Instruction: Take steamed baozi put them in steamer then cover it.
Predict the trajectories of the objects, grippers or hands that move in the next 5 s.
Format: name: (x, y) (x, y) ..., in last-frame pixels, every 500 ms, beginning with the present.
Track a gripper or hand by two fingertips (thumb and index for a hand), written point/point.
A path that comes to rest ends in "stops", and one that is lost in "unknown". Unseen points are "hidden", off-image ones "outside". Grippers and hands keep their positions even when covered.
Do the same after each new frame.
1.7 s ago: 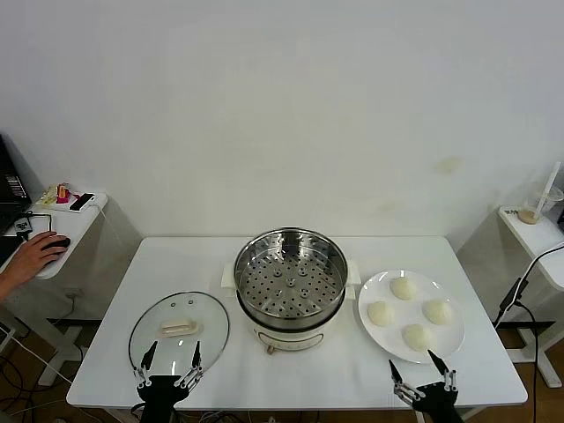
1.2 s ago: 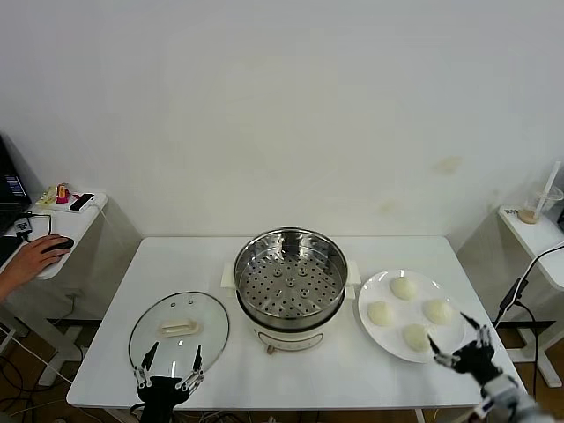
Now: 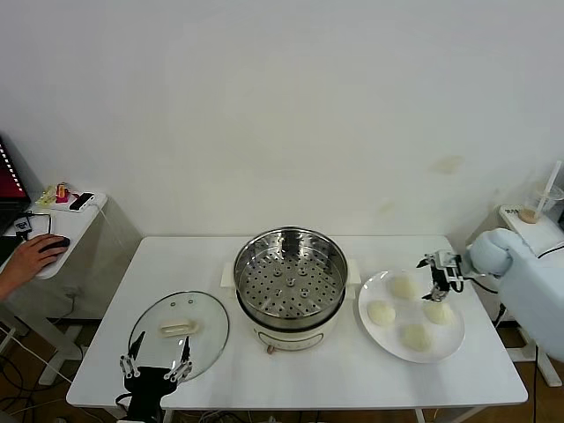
white baozi: (404, 287) (404, 286) (404, 284) (405, 276) (387, 237) (339, 223) (303, 239) (289, 253) stops
robot's left gripper: (146, 333)/(189, 338) (142, 333)/(186, 338) (141, 333)/(186, 337) (145, 333)/(189, 338) (149, 332)/(193, 338) (146, 331)/(189, 337) (139, 331)/(183, 335) (137, 329)/(181, 334) (136, 327)/(181, 332) (140, 322)/(185, 328) (144, 313)/(188, 321)
robot's right gripper: (417, 270)/(420, 298) (407, 274)/(411, 301) (405, 277)/(408, 299) (406, 267)/(410, 287) (389, 218)/(393, 239) (328, 205)/(338, 226) (288, 234)/(305, 251) (279, 250)/(298, 261) (276, 246)/(302, 259) (301, 215)/(324, 239) (369, 223)/(383, 255)

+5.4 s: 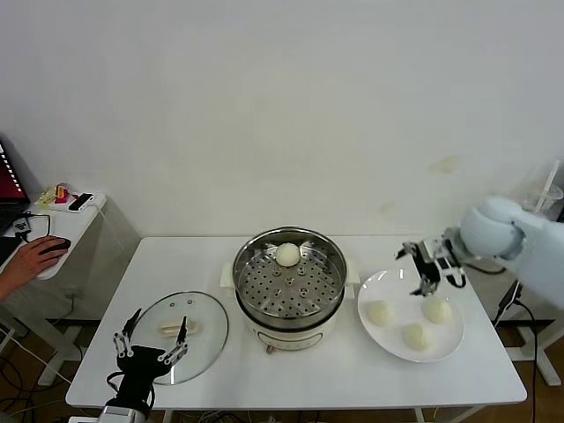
white baozi: (381, 313) (381, 313) (381, 313) (383, 309) (388, 300) (373, 288) (327, 271) (281, 255) (264, 272) (261, 275) (260, 275)
robot's left gripper: (142, 311)/(187, 319) (138, 313)/(183, 321) (133, 313)/(177, 321) (132, 313)/(177, 321) (131, 312)/(177, 320) (135, 309)/(180, 317) (135, 307)/(180, 315) (126, 303)/(171, 310) (125, 302)/(170, 308) (124, 301)/(170, 308) (128, 298)/(173, 305)
robot's right gripper: (400, 264)/(411, 298) (403, 293)/(412, 325) (384, 298)/(392, 328) (379, 301)/(385, 327) (384, 299)/(389, 320) (393, 259)/(398, 282) (344, 223)/(349, 248) (282, 245)/(284, 270) (265, 263)/(266, 287) (263, 260)/(264, 287) (284, 235)/(291, 266)

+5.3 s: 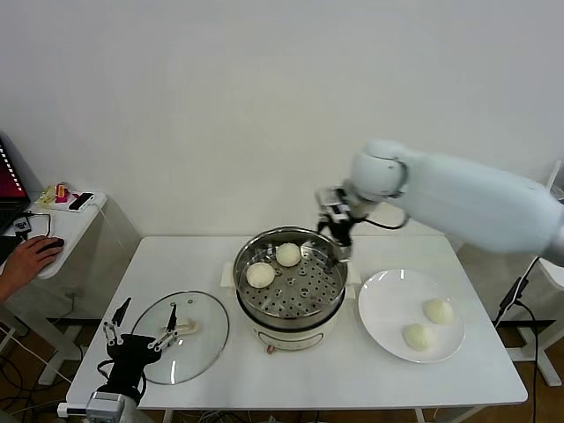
white baozi: (418, 337) (418, 337) (418, 337) (418, 337) (417, 335) (423, 314) (409, 265) (353, 241) (300, 269) (286, 294) (285, 299)
human hand: (21, 246)/(48, 236) (19, 246)/(46, 237) (21, 247)/(48, 237) (23, 247)/(51, 238) (23, 247)/(51, 238) (23, 247)/(51, 238) (23, 247)/(51, 238) (23, 247)/(51, 238) (23, 246)/(51, 236) (6, 252)/(20, 254) (2, 252)/(14, 253)
robot's left gripper: (133, 300)/(178, 307) (138, 303)/(182, 311) (133, 306)/(177, 313) (129, 308)/(173, 315) (128, 308)/(172, 315) (126, 307)/(171, 313) (129, 305)/(173, 312) (123, 305)/(168, 312) (115, 307)/(161, 312) stops
robot's right gripper: (326, 236)/(336, 267) (399, 269)/(412, 303) (425, 310)/(437, 344) (419, 320)/(429, 352) (412, 322)/(420, 349) (420, 309)/(427, 333) (412, 251)/(418, 275) (344, 219)/(353, 245) (288, 262)/(303, 284) (275, 288)/(296, 305) (275, 285)/(303, 306)

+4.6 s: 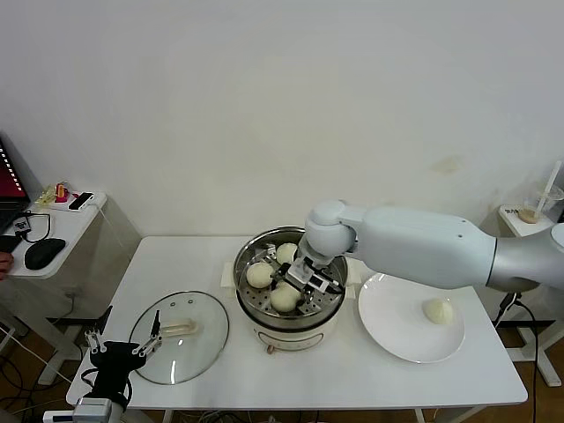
white baozi: (438, 311) (438, 311) (438, 311) (438, 311) (438, 311) (438, 311) (438, 311) (441, 306) (445, 288) (402, 244) (341, 240)
robot's left gripper: (114, 307)/(160, 312) (113, 305)/(159, 310) (112, 299)/(159, 305) (120, 296)/(166, 304) (124, 302)/(169, 310) (118, 305)/(164, 313) (118, 307)/(164, 315) (119, 307)/(165, 314) (123, 304)/(168, 312) (129, 301)/(174, 310) (129, 300)/(174, 308)
robot's right gripper: (275, 290)/(296, 307) (277, 279)/(304, 300) (310, 235)/(327, 265) (392, 240)/(400, 273) (442, 279)/(449, 311) (444, 293)/(450, 324) (438, 296)/(442, 325) (440, 301)/(442, 322) (446, 280)/(448, 301) (403, 228)/(405, 252) (336, 229)/(337, 254)

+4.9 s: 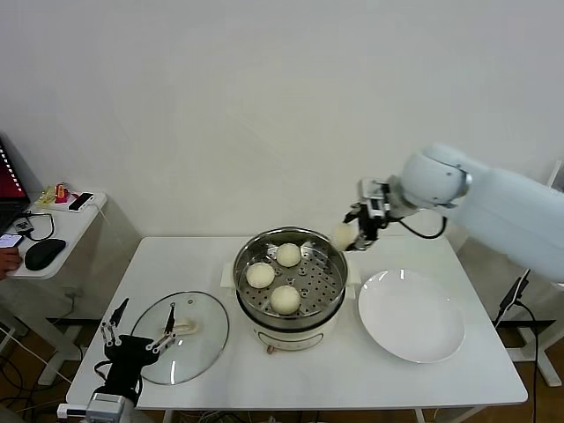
white baozi: (345, 235) (322, 259) (313, 270) (314, 271) stops
human hand: (6, 249)/(18, 251) (6, 248)/(18, 251) (8, 245)/(21, 248) (11, 241)/(25, 244) (14, 237)/(28, 240) (12, 237)/(25, 240) (4, 245)/(16, 248) stops
robot's left gripper: (130, 300)/(175, 309) (127, 301)/(171, 309) (125, 301)/(169, 309) (123, 301)/(168, 309) (127, 300)/(171, 307) (134, 302)/(177, 309) (135, 306)/(175, 317) (134, 316)/(156, 338) (163, 321)/(172, 344) (171, 316)/(177, 338) (170, 305)/(175, 327)
robot's right gripper: (346, 225)/(347, 250) (316, 251)/(316, 274) (319, 262)/(318, 285) (321, 259)/(319, 285) (320, 238)/(317, 270) (320, 201)/(302, 231) (404, 201)/(368, 215) (487, 274)/(446, 274) (509, 307)/(466, 304) (517, 321)/(472, 317) (514, 328)/(468, 323)

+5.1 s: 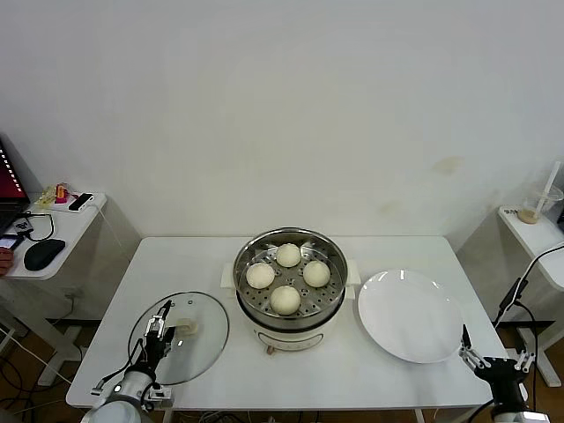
glass lid with cream handle: (179, 338) (178, 337) (176, 334) (160, 325) (133, 302) (172, 271) (233, 263) (267, 264) (285, 269) (290, 274) (291, 274)
human hand: (2, 248)/(13, 251) (5, 246)/(19, 249) (24, 235)/(53, 236) (23, 241)/(51, 234) stops
robot's left gripper: (171, 303)/(176, 325) (172, 295)/(178, 315) (175, 302)/(177, 309) (163, 296)/(164, 298) (131, 270)/(132, 272) (166, 239)/(167, 241) (230, 228)/(230, 231) (267, 228)/(268, 231) (285, 233)/(285, 235) (290, 238)/(290, 240) (292, 239)/(292, 241)
robot's right gripper: (513, 328)/(468, 324) (508, 329)/(464, 325) (504, 328)/(461, 325) (500, 327)/(456, 324) (489, 327)/(446, 327) (478, 330)/(436, 331) (466, 330)/(426, 332) (453, 331)/(414, 335) (450, 333)/(411, 337) stops

